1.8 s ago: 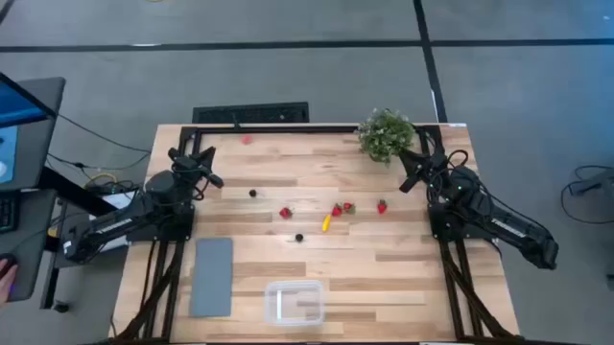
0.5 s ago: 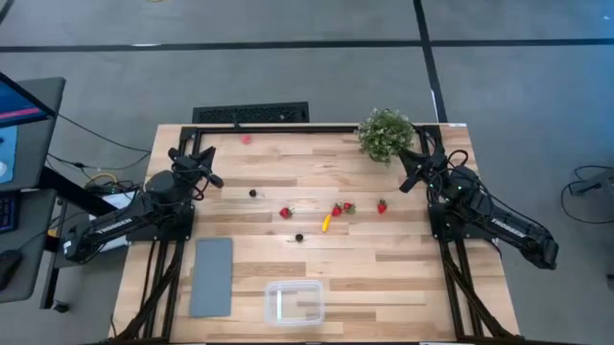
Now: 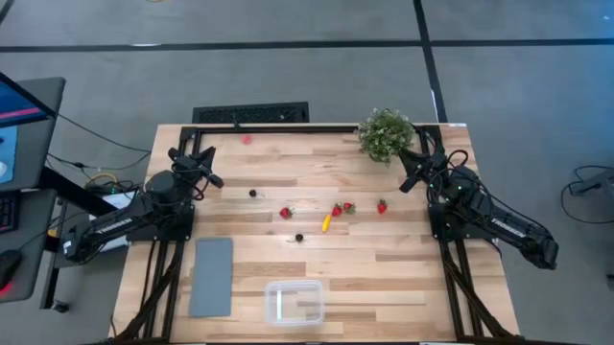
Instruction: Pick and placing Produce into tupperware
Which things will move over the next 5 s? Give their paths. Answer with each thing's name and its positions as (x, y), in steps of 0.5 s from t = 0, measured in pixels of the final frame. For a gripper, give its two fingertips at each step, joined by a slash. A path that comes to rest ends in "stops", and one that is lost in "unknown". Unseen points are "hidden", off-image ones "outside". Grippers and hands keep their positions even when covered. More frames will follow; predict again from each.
robot's right gripper: (398, 153)/(401, 150) (398, 153)/(401, 150) (398, 153)/(401, 149) (398, 152)/(401, 150) (398, 152)/(401, 151) (398, 153)/(401, 151) (411, 151)/(413, 142) (404, 173)/(408, 167) (390, 196)/(396, 193) (380, 203)/(388, 198) (375, 204)/(386, 196)

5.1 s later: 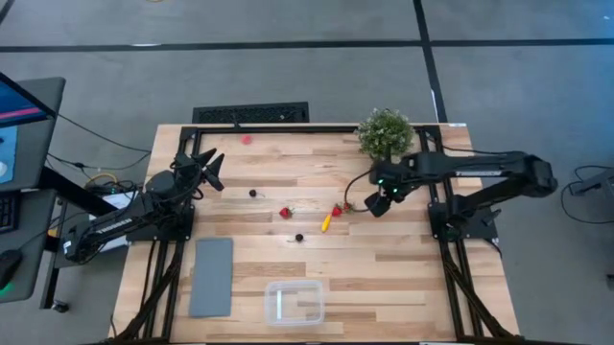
red strawberry: hidden hidden hidden hidden hidden hidden hidden (331, 177) (322, 165) (306, 202) (291, 268)
robot's left gripper: (217, 150)/(224, 154) (217, 150)/(224, 154) (217, 150)/(224, 154) (217, 150)/(224, 154) (217, 150)/(224, 154) (217, 150)/(224, 154) (217, 149)/(224, 154) (217, 149)/(223, 154) (216, 149)/(223, 153) (218, 150)/(224, 155) (231, 163)/(235, 169)
robot's right gripper: (375, 206)/(386, 198) (377, 208)/(388, 199) (376, 210)/(388, 202) (375, 212)/(388, 205) (373, 212)/(384, 206) (374, 211)/(381, 207) (369, 211)/(376, 207) (341, 198)/(347, 194) (317, 169)/(320, 161) (305, 209)/(303, 197) (288, 284)/(287, 272)

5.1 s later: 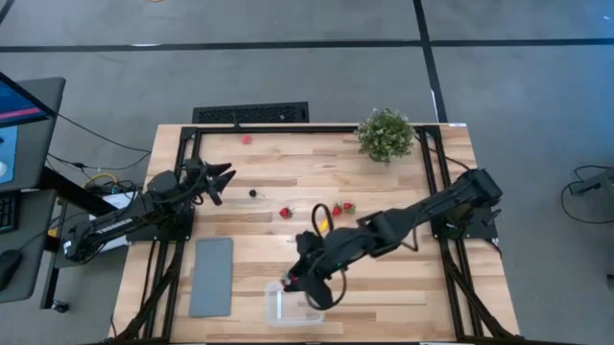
red strawberry: (288, 282) (291, 293) (295, 304) (297, 312) hidden (297, 313) stops
robot's right gripper: (285, 288)/(285, 278) (289, 311)/(291, 301) (298, 311)/(302, 299) (299, 307)/(300, 303) (296, 303)/(298, 299) (295, 301)/(297, 297) (291, 291)/(293, 288) (289, 262)/(292, 259) (306, 244)/(309, 237) (326, 214)/(330, 201) (342, 205)/(346, 192)

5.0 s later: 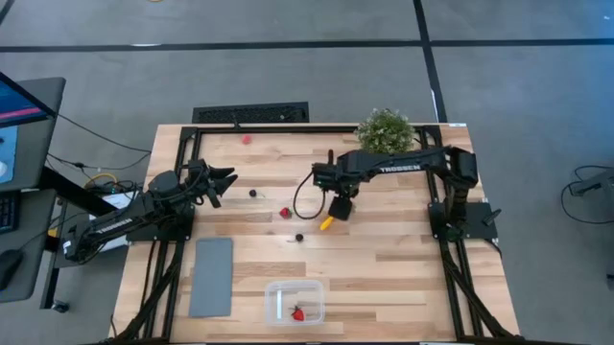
robot's right gripper: (342, 205)/(346, 192) (345, 213)/(351, 201) (343, 210)/(348, 199) (344, 210)/(350, 198) (343, 212)/(349, 201) (349, 215)/(354, 205) (349, 215)/(353, 207) (349, 215)/(354, 207) (350, 214)/(354, 207) (343, 214)/(346, 206) (307, 240)/(309, 229)

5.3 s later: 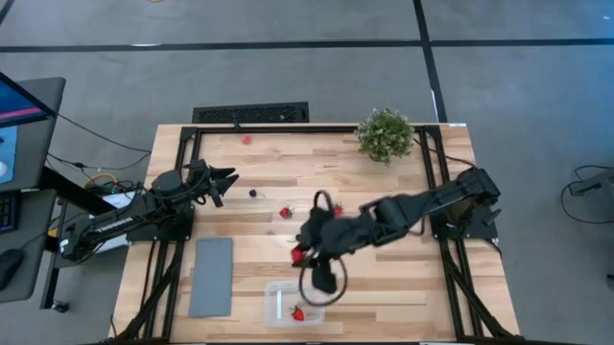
red strawberry: (298, 255) (295, 286) hidden hidden hidden hidden (315, 304) stops
robot's right gripper: (293, 266)/(293, 253) (291, 294)/(293, 282) (306, 303)/(309, 292) (310, 307)/(313, 295) (308, 313)/(311, 301) (308, 314)/(312, 300) (305, 306)/(309, 293) (323, 237)/(328, 224) (343, 191)/(347, 178) (348, 198)/(350, 186) (342, 207)/(341, 193)

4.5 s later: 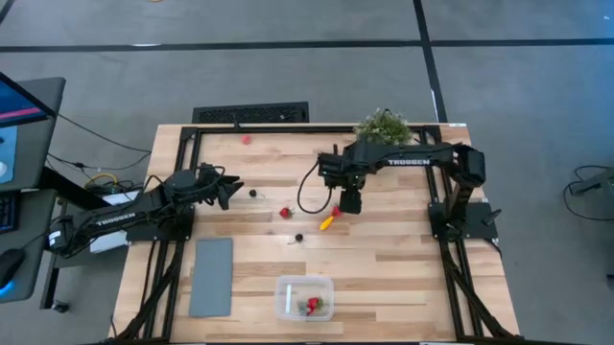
robot's right gripper: (348, 198)/(350, 186) (342, 207)/(341, 193) (337, 213)/(335, 197) (340, 218)/(337, 203) (336, 216)/(334, 203) (338, 213)/(337, 205) (341, 213)/(341, 205) (344, 215)/(344, 202) (349, 217)/(349, 206) (349, 216)/(349, 206) (341, 211)/(342, 202)

